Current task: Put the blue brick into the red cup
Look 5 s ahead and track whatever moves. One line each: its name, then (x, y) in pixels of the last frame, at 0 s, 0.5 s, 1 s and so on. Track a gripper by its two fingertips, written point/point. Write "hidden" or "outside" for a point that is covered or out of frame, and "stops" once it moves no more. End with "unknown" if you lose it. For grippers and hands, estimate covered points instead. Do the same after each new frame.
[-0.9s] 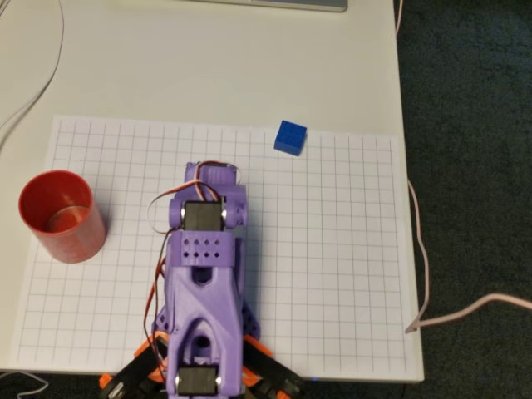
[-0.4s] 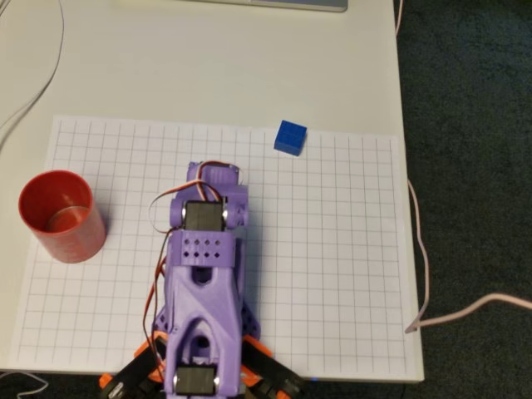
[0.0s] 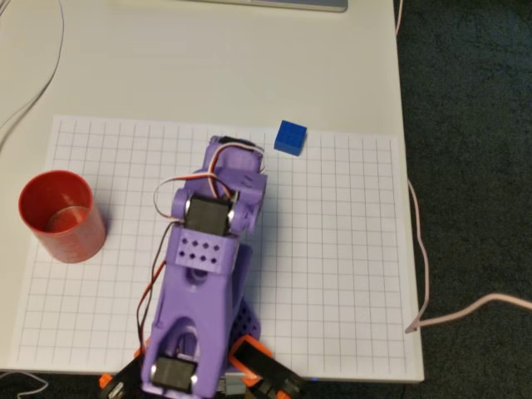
blue brick: (291, 138) (291, 138) (291, 138) (291, 138) (291, 138) hidden (292, 138) (306, 100) hidden hidden hidden
gripper: (242, 153)/(242, 153) (244, 108)/(244, 108) (274, 134)/(274, 134) (273, 126)/(273, 126) (275, 153)/(296, 92) (282, 157)/(302, 97) (283, 149)/(286, 131) (311, 117)/(318, 98) (126, 79)/(116, 56) (32, 222)/(11, 206) (54, 217)/(32, 202)

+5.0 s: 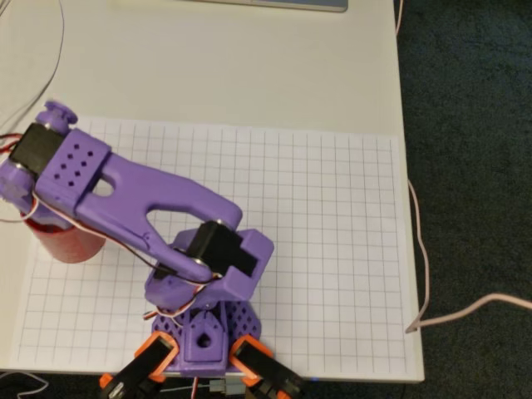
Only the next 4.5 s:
gripper: (52, 218)/(30, 204) (60, 217)/(30, 194) (61, 210)/outside (62, 195)/(62, 195) (184, 58)/(184, 58) (210, 83)/(210, 83) (208, 130)/(208, 130) (205, 171)/(205, 171) stops

